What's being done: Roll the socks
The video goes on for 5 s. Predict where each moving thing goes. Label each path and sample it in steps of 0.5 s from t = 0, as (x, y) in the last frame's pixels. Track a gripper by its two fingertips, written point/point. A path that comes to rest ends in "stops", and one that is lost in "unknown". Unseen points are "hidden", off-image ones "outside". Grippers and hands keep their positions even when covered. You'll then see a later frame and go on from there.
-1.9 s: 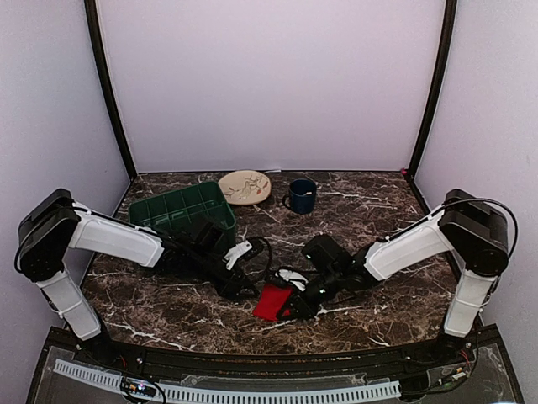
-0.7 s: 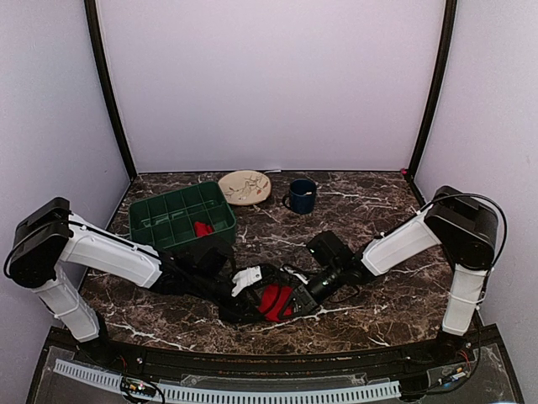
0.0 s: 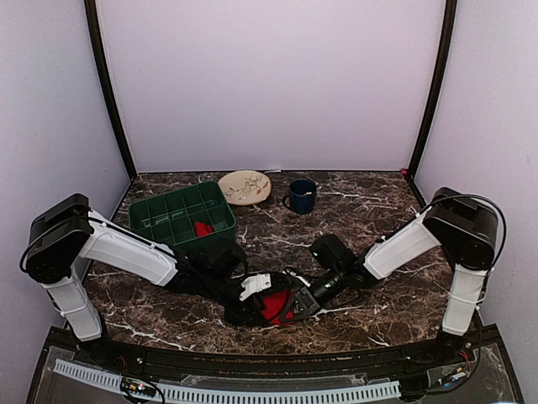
red sock: (277, 306) (279, 306) (279, 306) (278, 308) (278, 305) (277, 305) (275, 307) (274, 311) (272, 314) stops
robot's left gripper: (265, 308)/(266, 323) (268, 314)/(269, 321) (270, 318)/(270, 322) (269, 319)/(269, 322) (270, 315)/(270, 317) (268, 316)/(269, 318) (267, 319)/(268, 319) stops
robot's right gripper: (281, 320)/(282, 320) (282, 321)/(282, 320) (282, 321)/(286, 320) (291, 315)/(295, 314) (300, 303)/(306, 302) (306, 303)/(313, 296) (291, 315)/(297, 301) (281, 325)/(287, 307) (280, 326)/(284, 312) (280, 322)/(281, 319) (280, 322)/(281, 319)

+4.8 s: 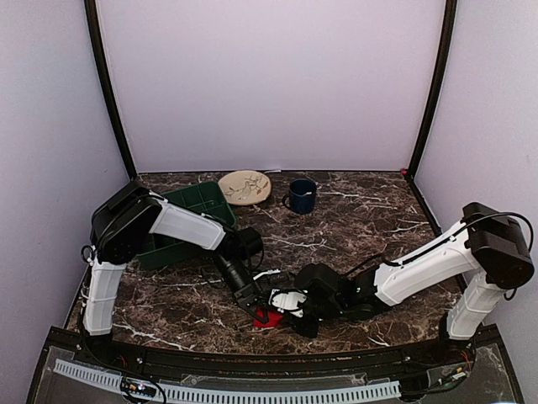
robot's left gripper: (264, 321)/(265, 322) (262, 320)/(264, 321) (257, 316)/(260, 318) (248, 306)/(251, 308) (240, 298)/(244, 301) (239, 288)/(244, 293) (248, 292)/(253, 302) (253, 310)/(256, 323) (254, 311)/(258, 325) (257, 317)/(259, 331) (258, 323)/(259, 330)

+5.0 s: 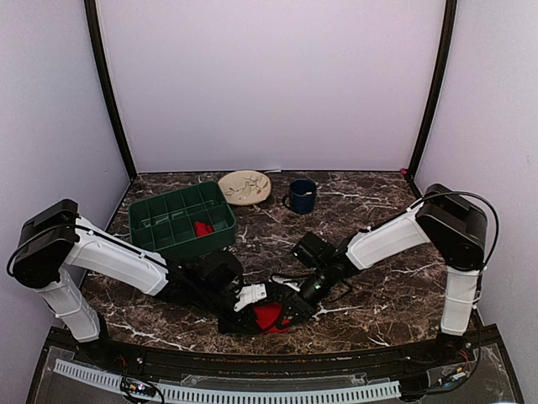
red sock: (268, 317) (268, 318) (268, 317) (267, 316) (267, 317) (267, 319) (265, 319) (261, 321) (257, 324) (254, 326) (253, 324)
robot's left gripper: (258, 322)/(259, 330) (258, 326)/(259, 328) (259, 324)/(259, 326) (258, 324)/(258, 325) (256, 324)/(257, 325) (254, 325)/(255, 326) (254, 324)/(254, 325) (250, 326)/(251, 327) (248, 328)/(249, 329) (247, 330)/(248, 330) (243, 318)/(245, 319)
robot's right gripper: (279, 327)/(279, 326) (279, 327)/(279, 326) (279, 325)/(281, 322) (281, 320)/(283, 318) (284, 315)/(287, 313) (297, 306)/(302, 298) (288, 325)/(293, 310) (272, 332)/(276, 313) (268, 334)/(270, 315) (266, 332)/(266, 324) (265, 328)/(265, 325)

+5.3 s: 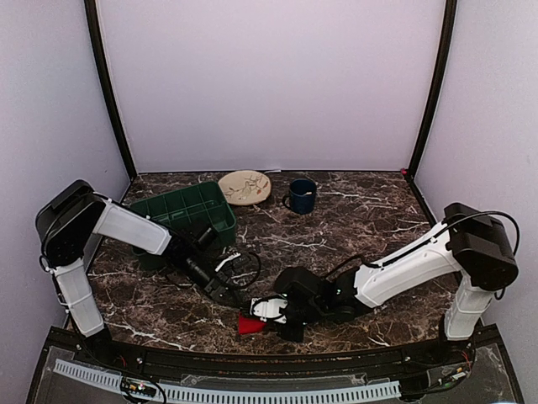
robot's left gripper: (240, 306)/(243, 307) (231, 288)/(236, 291) (227, 281)/(234, 287) (231, 277)/(239, 287) (245, 298)/(249, 313) (247, 310)/(248, 326) (247, 315)/(248, 330) (249, 318)/(249, 332) (250, 316)/(250, 330) (254, 318)/(254, 328) (256, 318)/(257, 324)

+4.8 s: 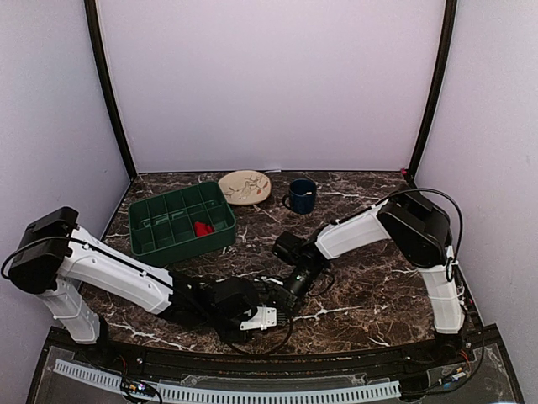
red sock: hidden hidden (259, 316) (257, 319) (257, 314) (254, 288) (221, 222) (183, 200) (170, 220) (176, 227) (174, 229)
robot's left gripper: (255, 319)/(255, 325) (258, 318)/(258, 324) (256, 317)/(256, 322) (253, 321)/(253, 324) (253, 315)/(254, 318) (248, 290)/(249, 291) (220, 223)/(223, 223) (180, 205)/(184, 203) (167, 216)/(171, 214) (175, 220)/(179, 218) (171, 224)/(175, 222)
robot's right gripper: (266, 327)/(269, 327) (269, 325)/(272, 326) (275, 316)/(279, 317) (279, 306)/(284, 306) (282, 299)/(287, 298) (285, 294)/(291, 293) (285, 289)/(291, 288) (283, 286)/(290, 285) (277, 276)/(283, 276) (274, 269)/(279, 270) (273, 269)/(277, 270)

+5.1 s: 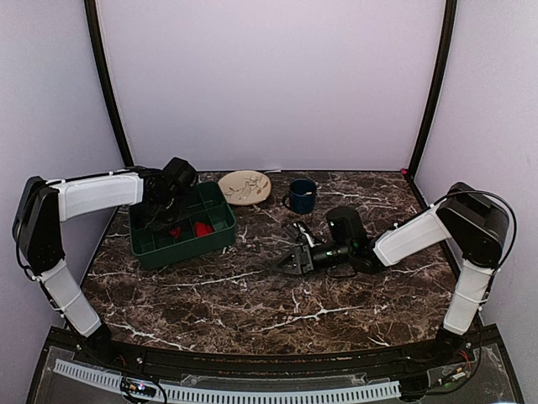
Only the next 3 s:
red sock: (174, 230) (178, 233) (181, 234) (184, 234) hidden (183, 234) (183, 233)
robot's left gripper: (171, 224)/(175, 222) (175, 227)/(179, 226) (179, 230)/(183, 228) (184, 231)/(188, 230) (184, 237)/(188, 235) (172, 227)/(191, 219) (171, 206)/(191, 199)

